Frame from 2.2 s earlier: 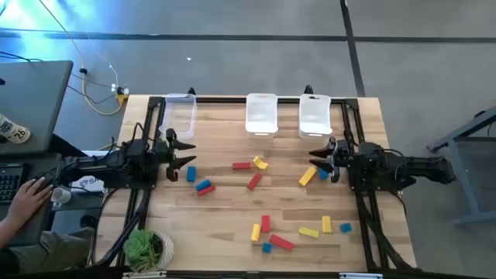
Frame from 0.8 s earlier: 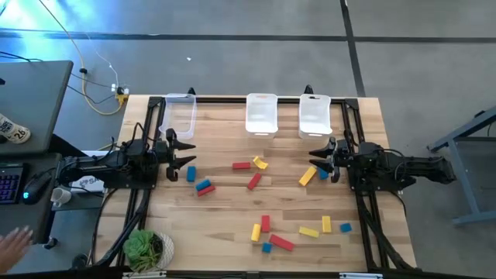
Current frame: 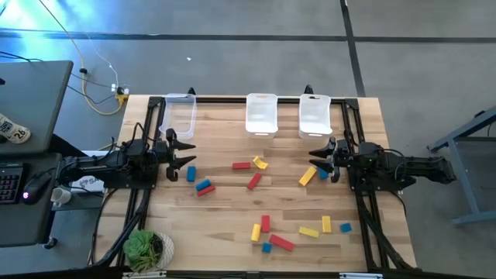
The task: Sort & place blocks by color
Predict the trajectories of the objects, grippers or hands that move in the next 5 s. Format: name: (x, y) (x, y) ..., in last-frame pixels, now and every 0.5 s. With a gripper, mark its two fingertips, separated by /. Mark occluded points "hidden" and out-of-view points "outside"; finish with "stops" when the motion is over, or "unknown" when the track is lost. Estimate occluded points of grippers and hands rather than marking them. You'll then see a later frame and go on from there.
robot's left gripper: (196, 148)/(197, 157) (196, 148)/(197, 157) (196, 148)/(197, 157) (196, 148)/(197, 157) (196, 148)/(197, 157) (196, 148)/(197, 156) (195, 144)/(195, 149) (187, 128)/(187, 131) (190, 137)/(194, 138) (187, 153)/(194, 154) (187, 162)/(194, 162)

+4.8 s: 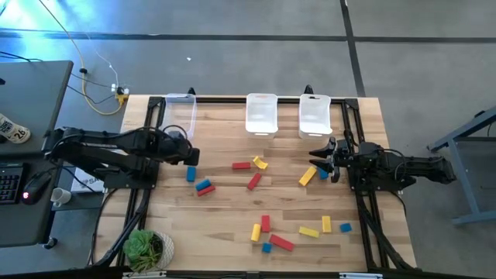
blue block: (191, 174) (191, 174) hidden hidden hidden hidden (205, 147) (203, 120) hidden hidden hidden
robot's left gripper: (186, 159)/(194, 159) (186, 165)/(194, 166) (186, 170)/(194, 171) (187, 174)/(195, 175) (187, 177)/(194, 178) (195, 174)/(200, 174) (206, 147)/(210, 148) (203, 121)/(207, 122) (183, 114)/(188, 116) (181, 119)/(186, 121) (184, 126)/(189, 128)

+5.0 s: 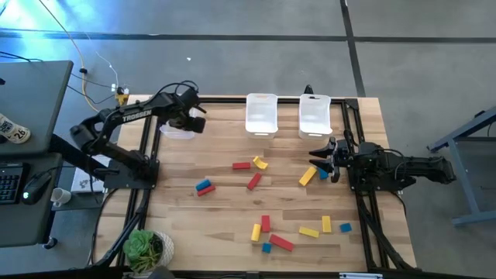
robot's left gripper: (184, 126)/(189, 128) (183, 127)/(188, 128) (180, 127)/(189, 129) (180, 125)/(189, 127) (178, 119)/(187, 120) (179, 117)/(187, 119) (183, 115)/(191, 116) stops
robot's right gripper: (309, 160)/(309, 154) (309, 160)/(309, 154) (309, 160)/(309, 154) (310, 150)/(310, 147) (312, 146)/(311, 145) (319, 139)/(316, 137) (302, 140)/(305, 136) (278, 159)/(282, 154) (263, 167)/(267, 161) stops

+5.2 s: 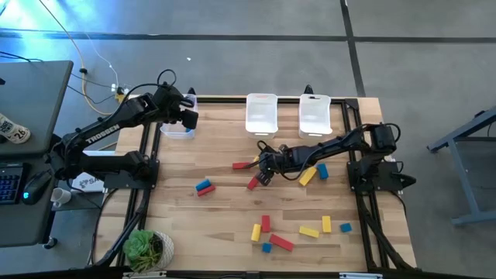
yellow arch block: (260, 163) (261, 162) (262, 161) (272, 143) (291, 115) hidden hidden hidden hidden hidden (311, 125)
robot's left gripper: (185, 114)/(192, 116) (185, 114)/(192, 117) (185, 113)/(192, 116) (185, 113)/(192, 117) (192, 113)/(200, 117) (205, 121)/(210, 127) (211, 132)/(216, 139) (219, 143)/(223, 150) (228, 147)/(232, 155) (237, 156)/(237, 165) (238, 160)/(239, 169)
robot's right gripper: (262, 168)/(266, 162) (262, 168)/(266, 162) (263, 169)/(266, 165) (267, 154)/(270, 150) (293, 119)/(297, 116) (310, 113)/(315, 111) (313, 121)/(318, 118) (314, 125)/(319, 122) (314, 124)/(319, 121) (313, 126)/(321, 121) (310, 123)/(318, 119)

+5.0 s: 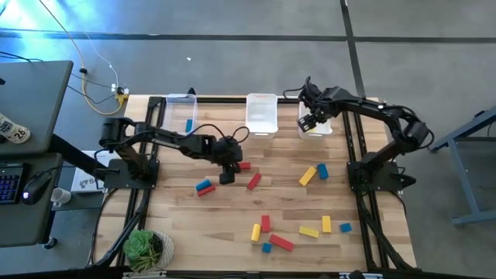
red block: (241, 166) (242, 165) (242, 164) (246, 158) (259, 133) (259, 114) (257, 110) (257, 115) (257, 120) (257, 124) (257, 124)
robot's left gripper: (238, 160)/(239, 169) (237, 162)/(238, 171) (238, 164)/(239, 167) (242, 159)/(243, 162) (257, 130)/(258, 133) (253, 111)/(255, 113) (253, 112)/(255, 114) (253, 116)/(256, 119) (254, 115)/(259, 120) (254, 105)/(259, 110) (249, 110)/(253, 117)
robot's right gripper: (310, 123)/(318, 119) (302, 113)/(311, 109) (295, 115)/(304, 110) (292, 120)/(300, 116) (292, 120)/(301, 116) (294, 114)/(304, 109) (296, 110)/(305, 106) (296, 110)/(305, 106) (293, 120)/(301, 115) (303, 143)/(312, 139) (312, 164)/(321, 158)

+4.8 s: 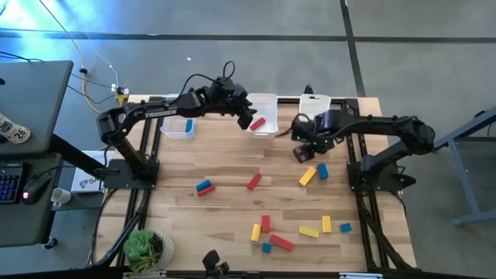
blue block: (322, 171) (322, 171) hidden hidden hidden hidden hidden hidden (272, 149) (269, 148) (267, 146)
robot's left gripper: (252, 105)/(256, 112) (248, 118)/(251, 125) (249, 122)/(253, 129) (249, 120)/(253, 128) (248, 120)/(253, 127) (250, 124)/(254, 131) (253, 127)/(256, 135) (262, 140)/(262, 151) (267, 141)/(267, 153) (269, 143)/(269, 150) (266, 142)/(266, 147)
robot's right gripper: (309, 156)/(319, 151) (318, 176)/(328, 171) (322, 180)/(331, 175) (321, 179)/(330, 174) (323, 178)/(328, 176) (315, 176)/(320, 174) (297, 161)/(301, 158) (278, 157)/(281, 153) (272, 158)/(273, 153) (271, 158)/(272, 153) (272, 155)/(274, 146)

